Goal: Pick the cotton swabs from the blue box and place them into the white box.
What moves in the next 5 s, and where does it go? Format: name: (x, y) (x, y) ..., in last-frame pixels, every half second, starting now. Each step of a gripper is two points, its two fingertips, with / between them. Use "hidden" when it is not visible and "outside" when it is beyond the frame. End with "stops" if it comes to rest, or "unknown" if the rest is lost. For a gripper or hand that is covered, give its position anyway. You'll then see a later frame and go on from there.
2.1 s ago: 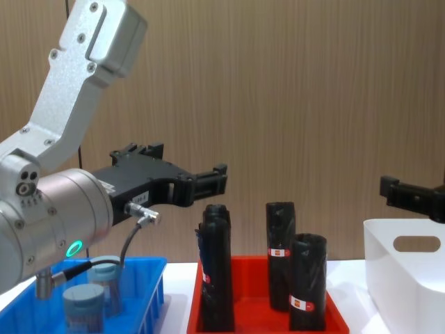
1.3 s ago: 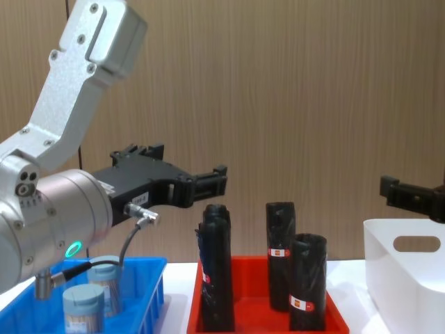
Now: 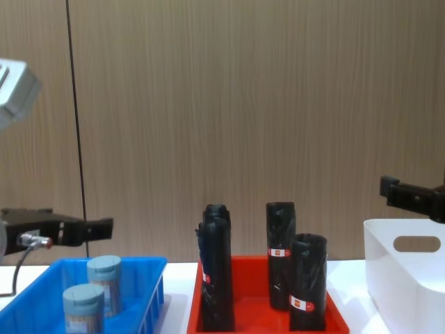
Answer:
cotton swab jar with blue lid: (84, 317) (84, 317) (84, 317) (84, 317) (84, 317) (84, 316) (85, 316) (85, 314) (88, 295) (105, 262) (138, 245)
left gripper: (47, 216)/(108, 228) (37, 247)/(96, 255) (55, 264)/(110, 268) (63, 274)/(118, 279) (64, 281)/(115, 288) (70, 290)/(113, 297) (75, 296)/(112, 303) (74, 295)/(109, 303) (76, 275)/(111, 283) (92, 240)/(127, 250) (125, 218)/(158, 231)

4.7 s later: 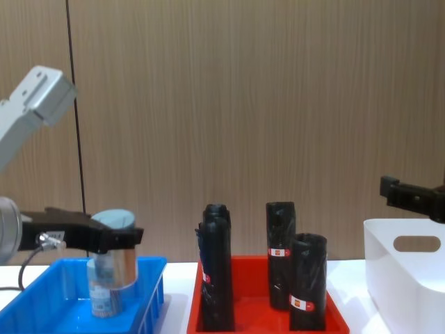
cotton swab jar with blue lid: (115, 249) (153, 242) (191, 235) (221, 228) (223, 226) (225, 223) stops
left gripper: (102, 225)/(137, 237) (140, 214)/(172, 227) (178, 202)/(207, 218) (208, 192)/(235, 210) (209, 189)/(235, 207) (210, 186)/(236, 205) stops
right gripper: (386, 186)/(444, 175) (386, 186)/(444, 175) (386, 186)/(444, 175) (383, 187)/(442, 176) (369, 191)/(426, 178) (355, 195)/(410, 180) (336, 202)/(388, 184) (301, 225)/(343, 199) (268, 253)/(300, 218) (245, 263)/(276, 225) (236, 262)/(268, 225)

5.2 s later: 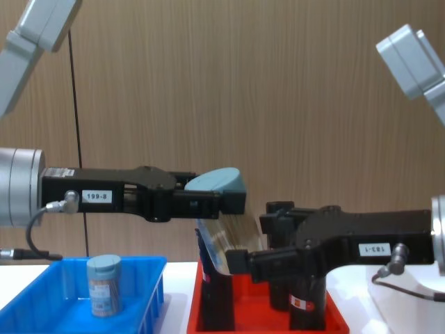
cotton swab jar with blue lid: (226, 221) (226, 221) (226, 221) (226, 221) (229, 227) (232, 230) (254, 223) (328, 198) (392, 182) (427, 199) hidden
right gripper: (234, 262)/(267, 224) (228, 266)/(263, 229) (222, 263)/(257, 230) (217, 258)/(247, 233) (218, 257)/(246, 235) (220, 257)/(248, 234) (242, 248)/(272, 227) (313, 221)/(347, 204) (375, 201)/(413, 190) (410, 215)/(442, 206) (422, 238)/(444, 228)

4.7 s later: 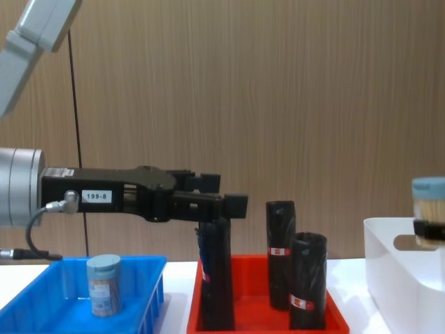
left gripper: (213, 184)/(239, 206) (213, 184)/(239, 206) (213, 185)/(242, 208) (211, 186)/(249, 211) (203, 182)/(249, 207) (192, 174)/(244, 199) (181, 166)/(238, 190) (169, 158)/(230, 182) (159, 150)/(222, 174) stops
right gripper: (419, 228)/(444, 219) (424, 245)/(444, 234) (423, 254)/(444, 243) (410, 248)/(444, 237) (397, 233)/(444, 222) (392, 211)/(444, 200) (386, 189)/(444, 177) (386, 186)/(444, 175) (386, 186)/(444, 175) (385, 187)/(444, 176) (378, 195)/(439, 184)

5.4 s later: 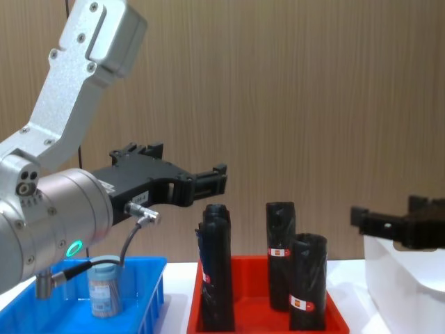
black garbage bag roll: (308, 292) (308, 292) (308, 292) (308, 292) (306, 291) (313, 266) (337, 209) (365, 166) (409, 172) (438, 206) (444, 247)
right gripper: (356, 216)/(414, 204) (320, 239)/(379, 229) (297, 258)/(352, 248) (293, 267)/(335, 254) (291, 265)/(322, 252) (298, 237)/(328, 226) (324, 177)/(353, 167) (355, 130)/(382, 122) (399, 140)/(427, 133) (429, 176)/(443, 169) (435, 195)/(444, 186)

